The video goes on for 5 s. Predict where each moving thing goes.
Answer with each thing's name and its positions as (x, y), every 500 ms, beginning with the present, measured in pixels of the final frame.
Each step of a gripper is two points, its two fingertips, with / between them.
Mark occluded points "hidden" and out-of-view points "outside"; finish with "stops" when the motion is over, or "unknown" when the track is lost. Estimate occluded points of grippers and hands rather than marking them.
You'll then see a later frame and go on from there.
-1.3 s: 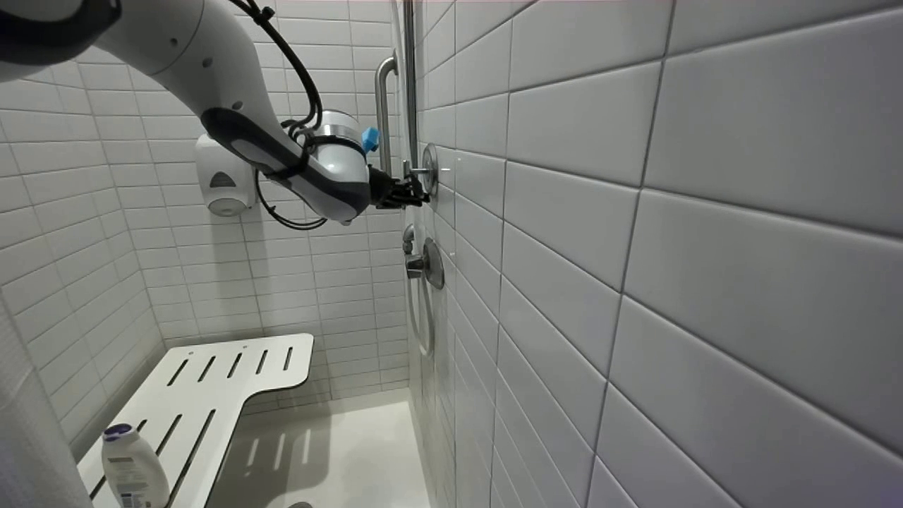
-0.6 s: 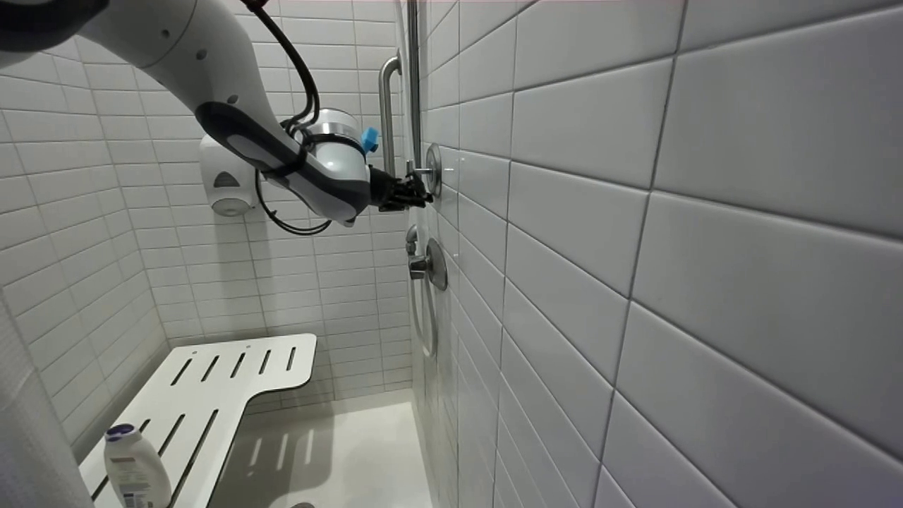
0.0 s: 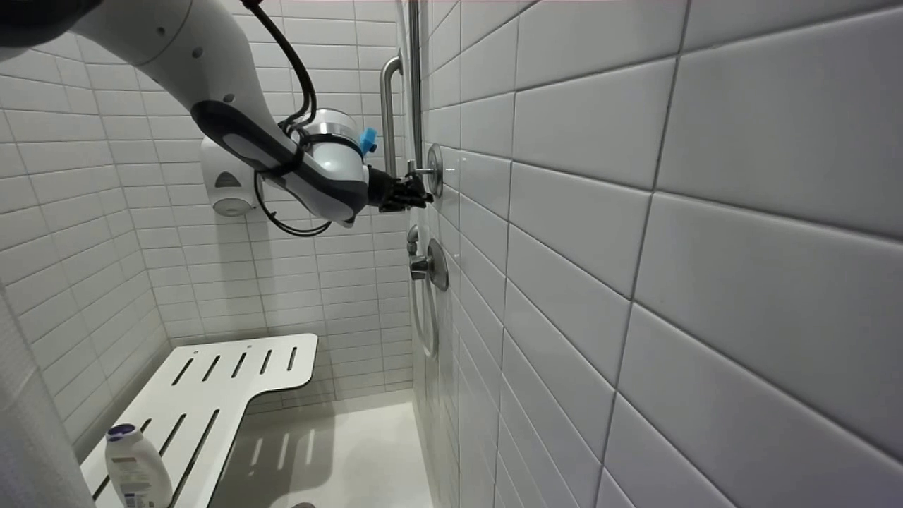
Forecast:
gripper: (424, 200)/(430, 195) (424, 200)/(431, 195) (425, 200)/(431, 194) (426, 200)/(432, 195) (425, 200)/(432, 195) (426, 200)/(432, 195) (426, 200)/(432, 195) (438, 199)/(445, 193) (453, 164)/(461, 156) (457, 139)/(476, 126) (411, 143)/(438, 145)

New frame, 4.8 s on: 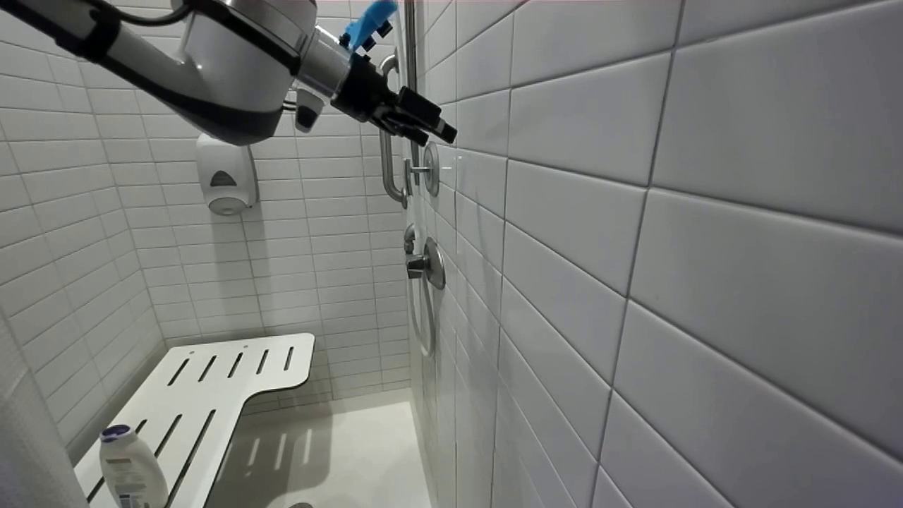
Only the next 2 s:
gripper: (433, 141)/(459, 136) (387, 149)/(413, 157) (387, 167)/(413, 178) (386, 205)/(411, 217) (386, 205)/(412, 217)

